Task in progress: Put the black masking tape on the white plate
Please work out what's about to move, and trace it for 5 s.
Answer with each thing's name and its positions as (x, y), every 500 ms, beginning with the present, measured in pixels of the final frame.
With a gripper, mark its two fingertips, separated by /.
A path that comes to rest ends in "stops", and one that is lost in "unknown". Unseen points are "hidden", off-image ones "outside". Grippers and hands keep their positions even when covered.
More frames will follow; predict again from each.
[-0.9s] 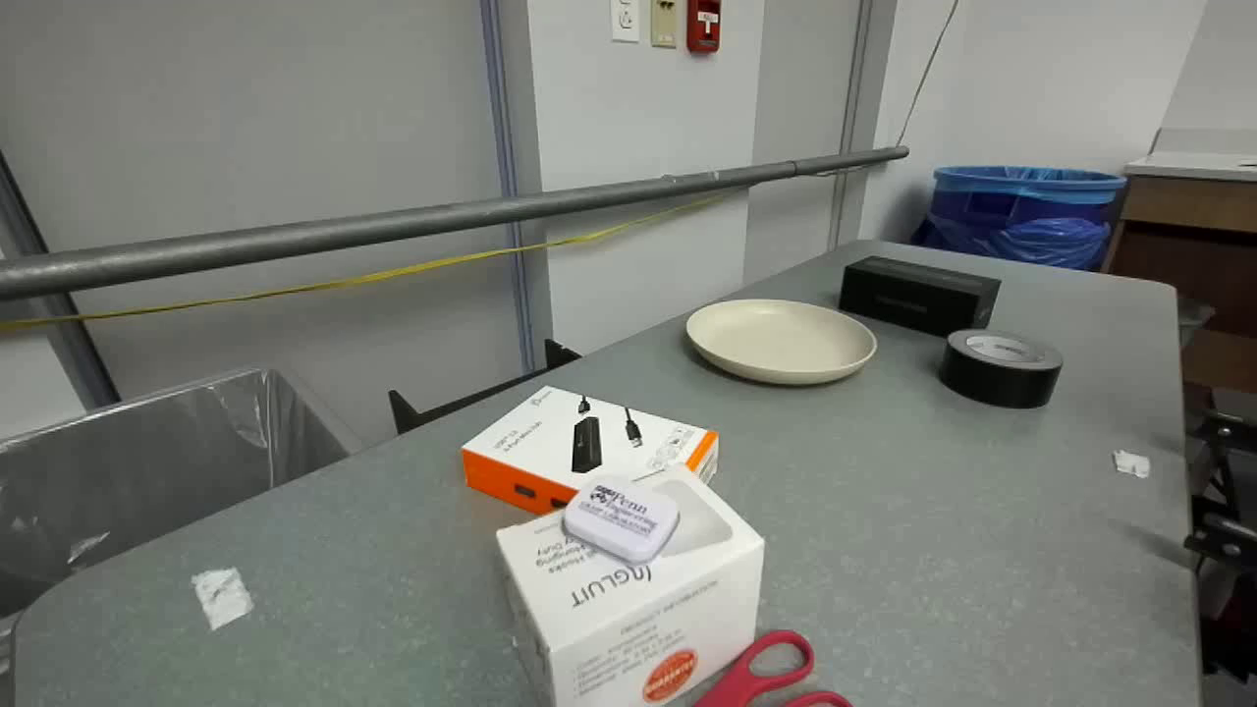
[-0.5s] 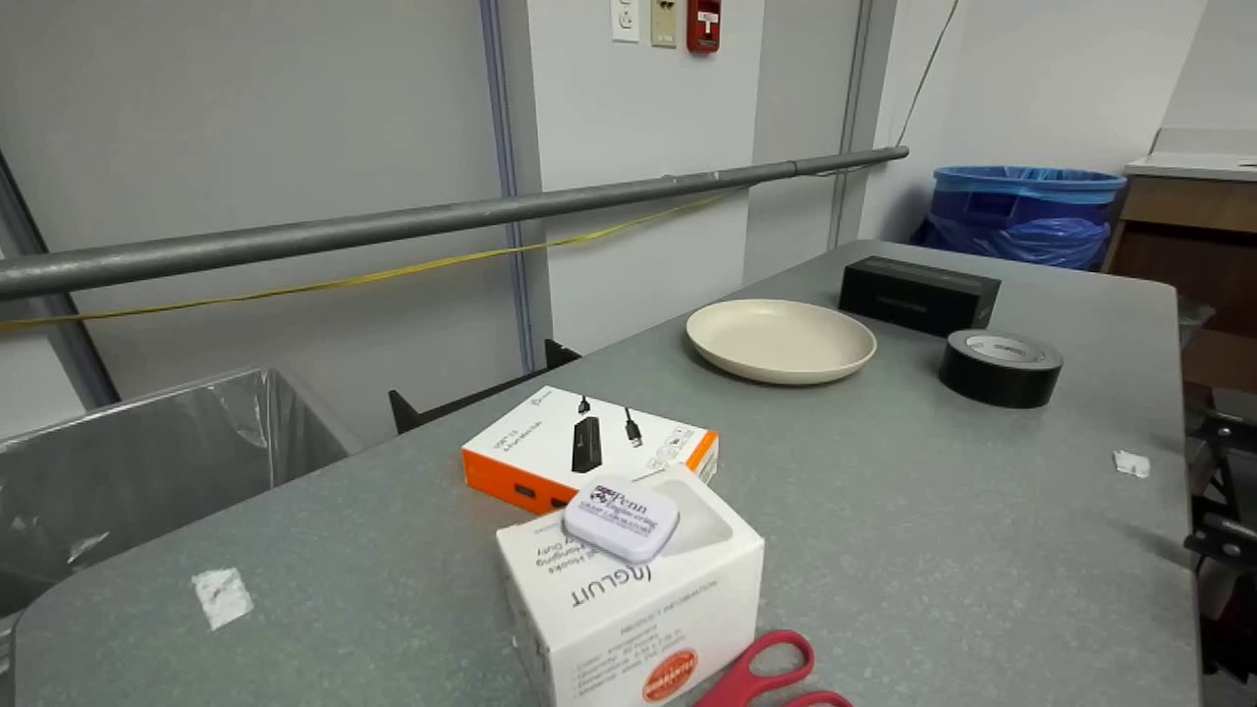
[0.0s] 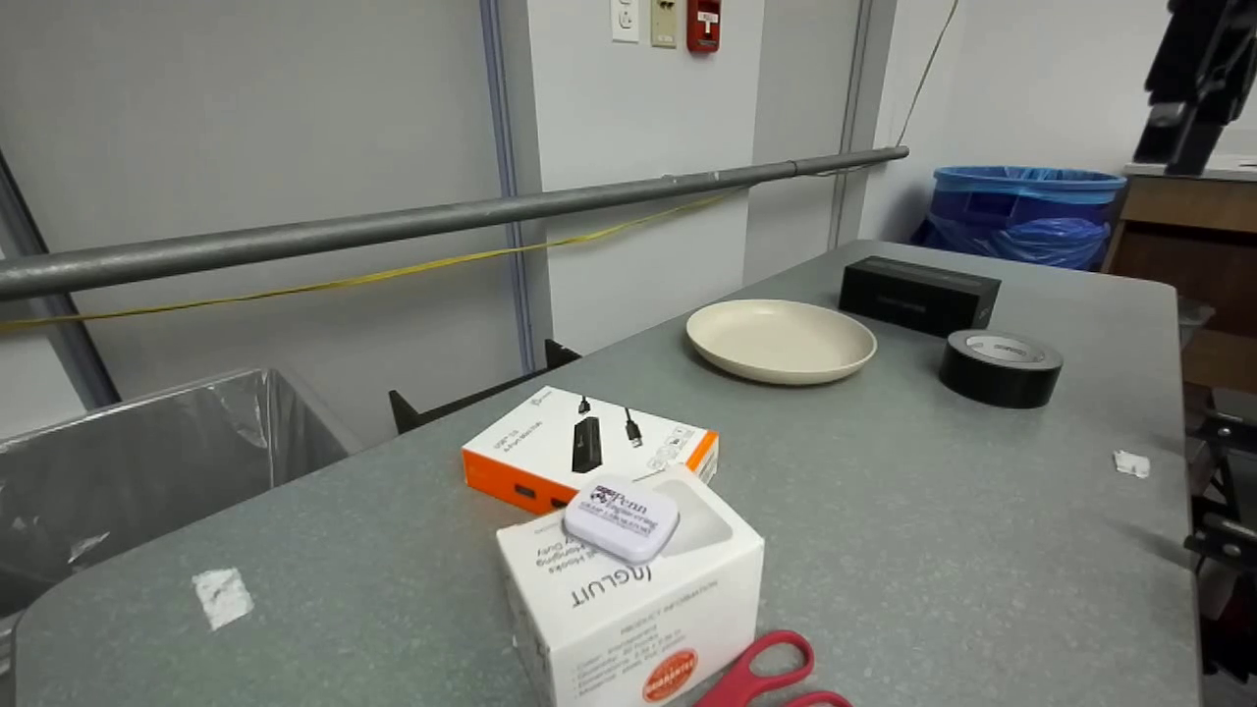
black tape roll: (1000, 367) (1000, 367) (1000, 367) (1000, 367) (999, 367) (990, 362) (978, 352) (944, 308) (911, 265) (862, 260) (793, 277)
black robot gripper: (1149, 161)/(1184, 173) (1069, 246)/(1109, 246) (1041, 277)/(1084, 271) (977, 330)/(1027, 316) (946, 364)/(998, 349) (940, 369)/(973, 358) (930, 366)/(946, 359) (895, 316)/(911, 311) (860, 265)/(876, 263) (811, 262)/(826, 262) (746, 275)/(760, 275)

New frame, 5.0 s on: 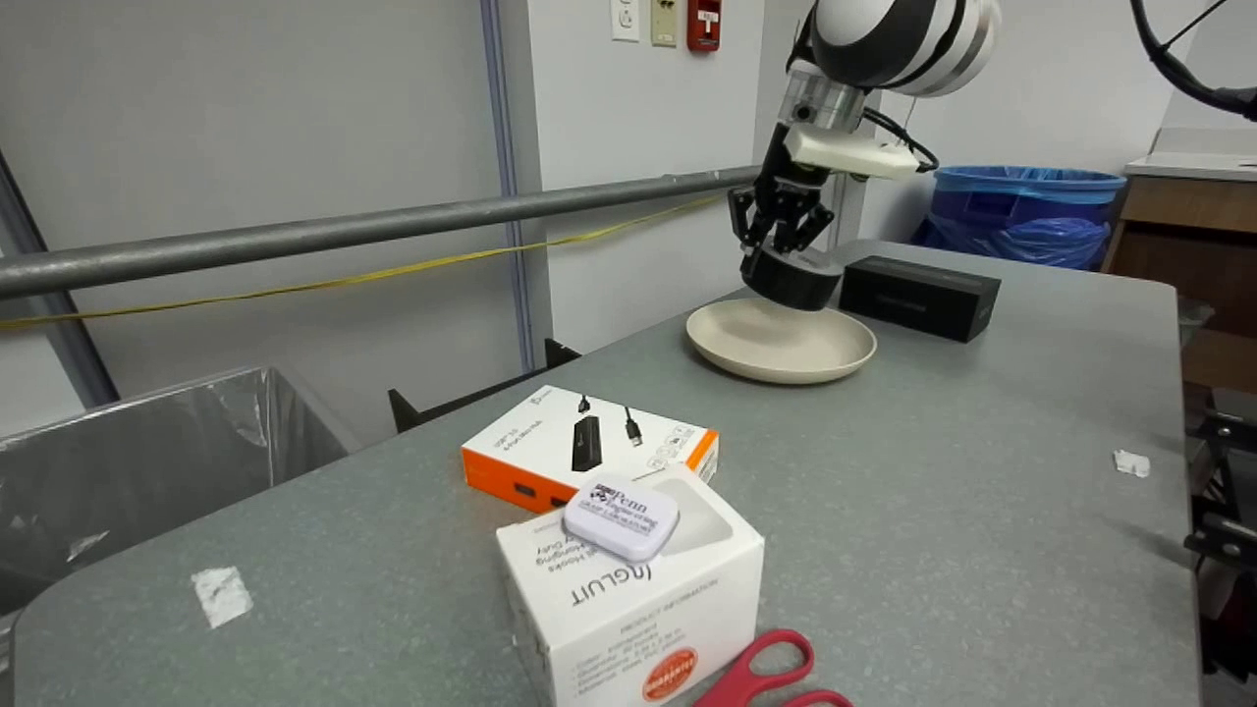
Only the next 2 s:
black tape roll: (793, 277) (777, 312) (766, 326) stops
black robot gripper: (746, 275)/(760, 275) (732, 310)/(746, 310) (721, 322)/(740, 323) (705, 311)/(747, 315) (691, 300)/(754, 308)

